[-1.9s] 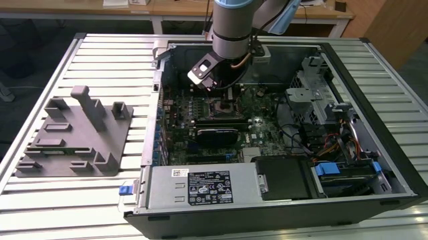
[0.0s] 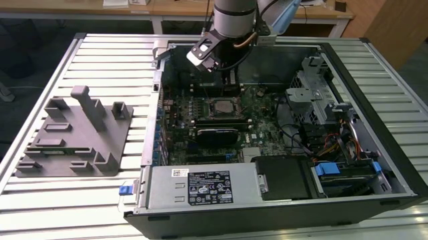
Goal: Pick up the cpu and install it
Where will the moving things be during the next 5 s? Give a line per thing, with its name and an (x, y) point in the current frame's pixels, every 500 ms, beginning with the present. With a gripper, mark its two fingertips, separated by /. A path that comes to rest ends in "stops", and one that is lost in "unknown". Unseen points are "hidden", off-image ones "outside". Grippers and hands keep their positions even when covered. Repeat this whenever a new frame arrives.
gripper: (226, 94)/(226, 94) (227, 93)/(226, 93) (227, 93)/(227, 93) (227, 93)/(227, 93) (227, 91)/(227, 91) (227, 89)/(227, 88) (227, 88)/(227, 88) (229, 88)/(229, 88) (234, 88)/(234, 88) (239, 88)/(239, 88) (244, 88)/(244, 88)

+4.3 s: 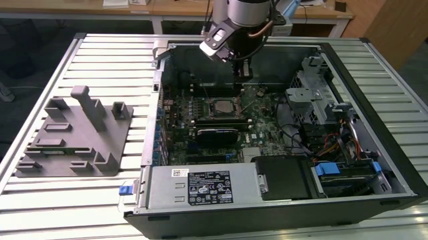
gripper: (237, 88)/(237, 88) (242, 88)/(242, 88) (247, 88)/(247, 88) (252, 88)/(252, 88) (256, 88)/(256, 88) (259, 89)/(259, 89) (260, 91)/(260, 91) (260, 93)/(260, 93) (259, 95)/(259, 95) stops

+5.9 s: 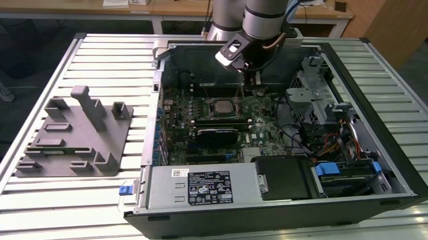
metal CPU socket load plate: (239, 97) (234, 97) (230, 98) (228, 101) (225, 104) stops
gripper: (246, 95)/(246, 95) (244, 95)/(243, 95) (243, 95)/(243, 95) (242, 95)/(242, 95) (240, 95)/(240, 95) (240, 95)/(240, 95) (237, 95)/(237, 95) (234, 96)/(234, 96) (231, 97)/(231, 97) (229, 99)/(229, 99) (226, 100)/(226, 100)

